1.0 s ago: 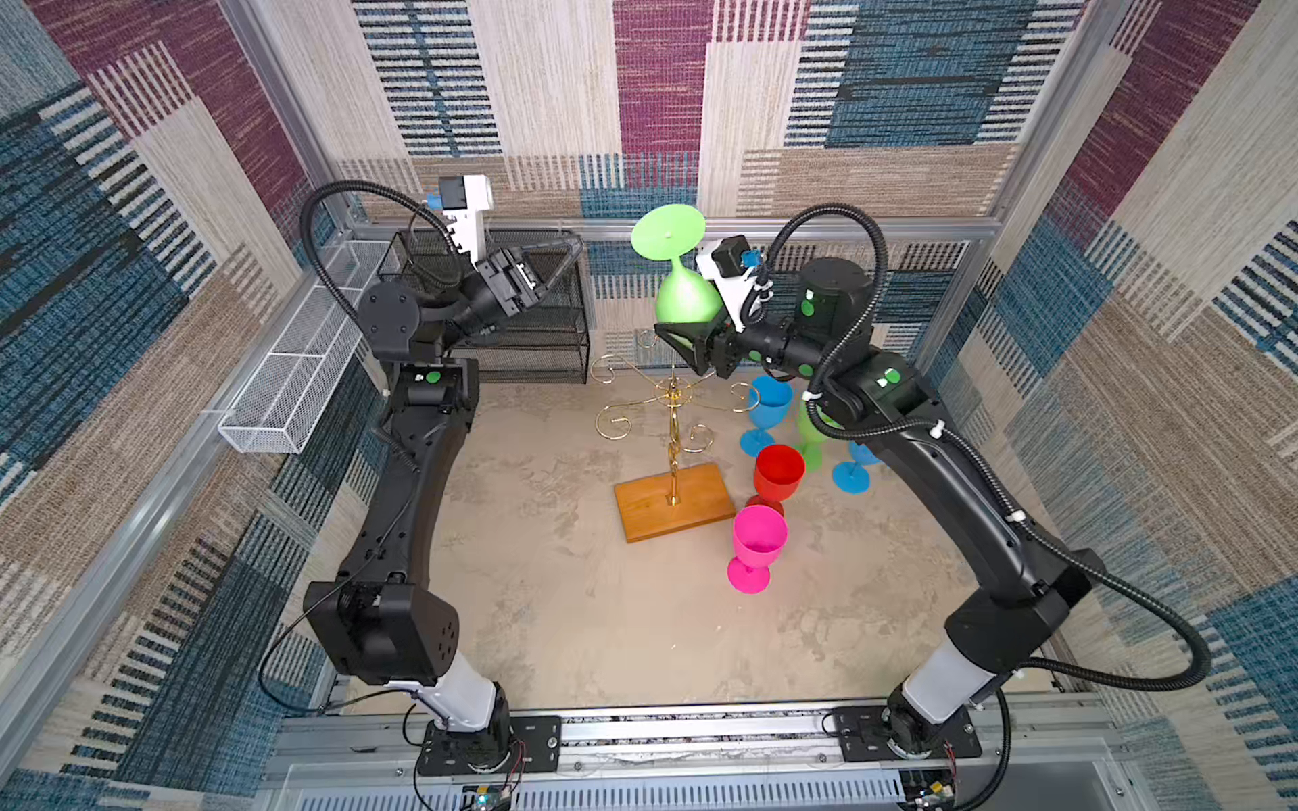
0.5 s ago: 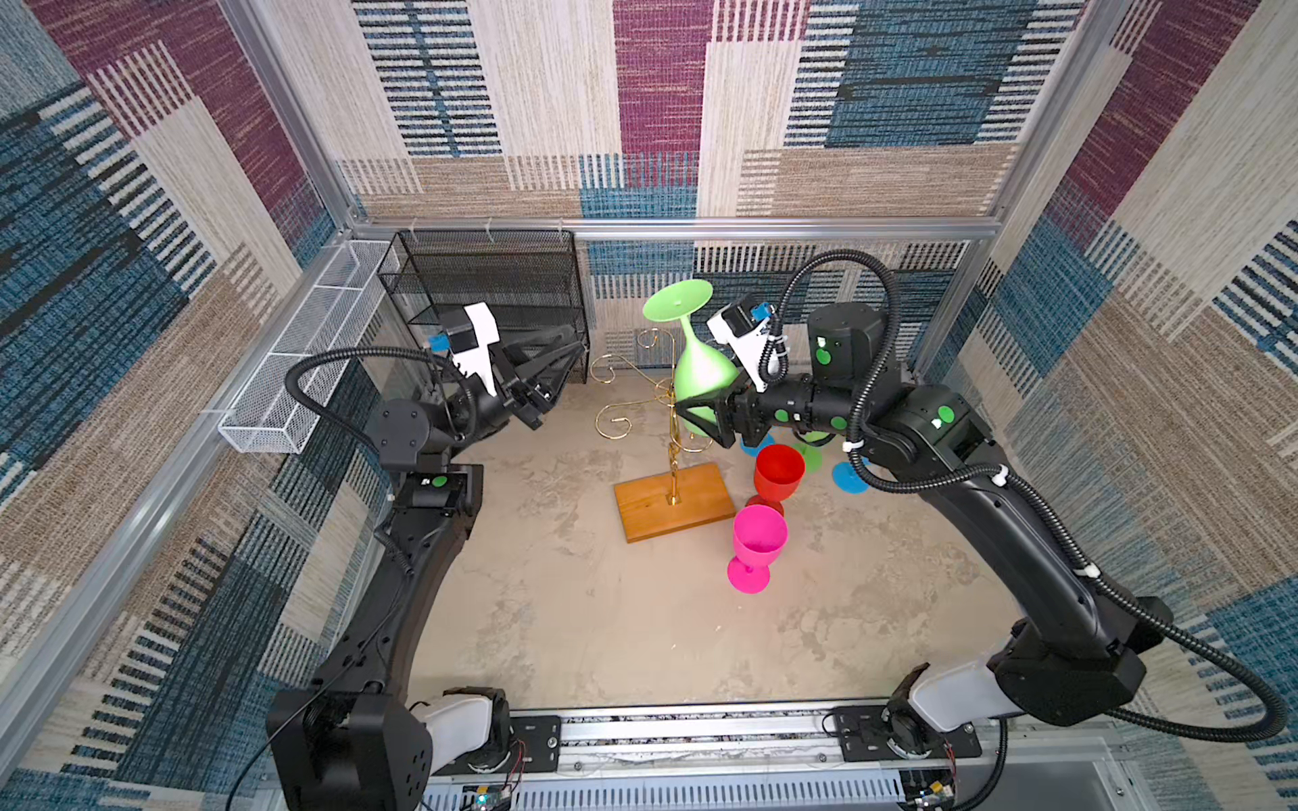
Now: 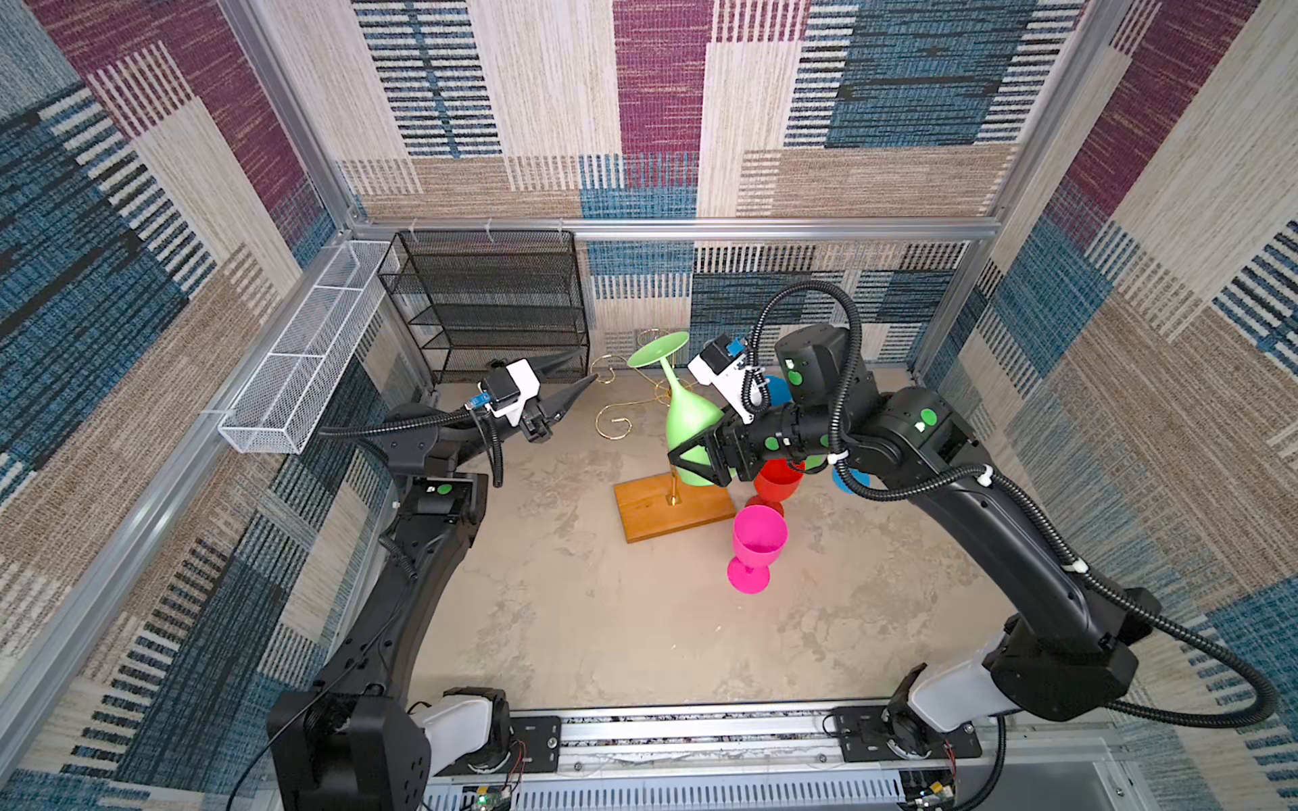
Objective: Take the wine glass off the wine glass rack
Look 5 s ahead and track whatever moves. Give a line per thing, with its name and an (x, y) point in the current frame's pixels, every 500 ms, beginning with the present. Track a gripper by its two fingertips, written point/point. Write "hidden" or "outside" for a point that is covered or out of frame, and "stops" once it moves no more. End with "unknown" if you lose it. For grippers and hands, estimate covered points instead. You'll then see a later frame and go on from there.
light green plastic wine glass: (685, 416) (678, 422) (675, 424) (679, 424) (671, 387) (665, 382) (661, 379) (673, 376) (672, 412) (653, 509) (674, 576)
robot's left gripper: (582, 351)/(596, 374) (613, 355)/(622, 381) (627, 355)/(634, 376) (634, 361)/(635, 364) (601, 339)/(603, 341) (581, 342)/(583, 343) (583, 346)/(585, 347) (567, 342)/(594, 361) (484, 363)/(539, 373) (460, 400)/(512, 396) (453, 420)/(505, 413)
robot's right gripper: (671, 458)/(697, 432) (661, 461)/(688, 438) (660, 464)/(685, 441) (662, 462)/(688, 440) (707, 405)/(744, 372) (734, 402)/(765, 381) (704, 379)/(715, 373) (720, 378)/(722, 377) (724, 393)/(726, 391) (690, 513)/(691, 511) (709, 562)/(711, 560)

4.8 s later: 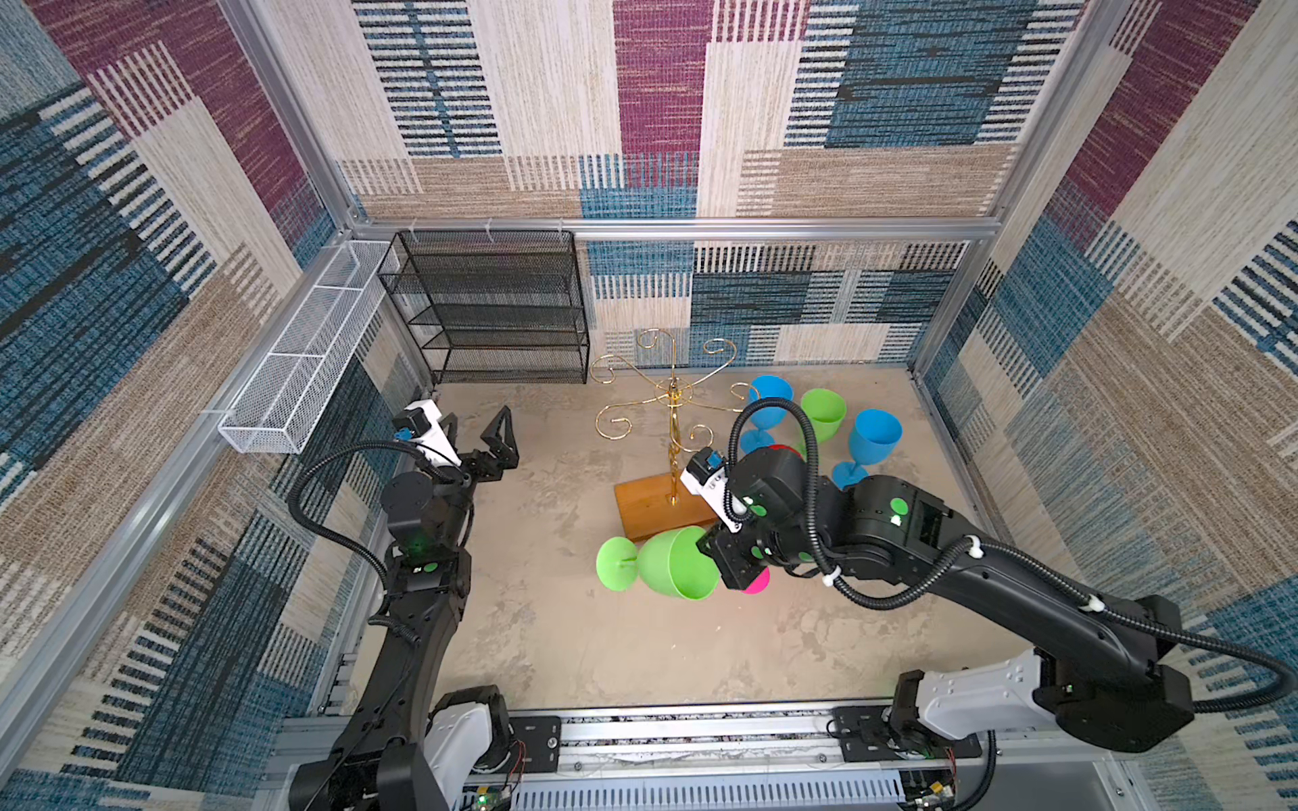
light green plastic wine glass: (663, 564) (689, 594) (679, 597) (671, 594) stops
robot's left gripper: (454, 416)/(505, 409) (452, 420)/(505, 414) (453, 423)/(506, 417) (455, 427)/(508, 421) (457, 429)/(509, 424) (459, 434)/(511, 429) (469, 462)/(521, 459) (489, 490)/(540, 490) (493, 508)/(543, 507) (486, 503)/(538, 501) unknown
robot's right gripper: (699, 547)/(701, 545) (720, 576)/(723, 574) (708, 582)/(711, 580) (691, 583)/(705, 571) (675, 547)/(708, 524) (743, 469)/(790, 462) (807, 451)/(858, 449) (822, 472)/(873, 468) (820, 485)/(872, 477) (822, 488)/(875, 478) unknown

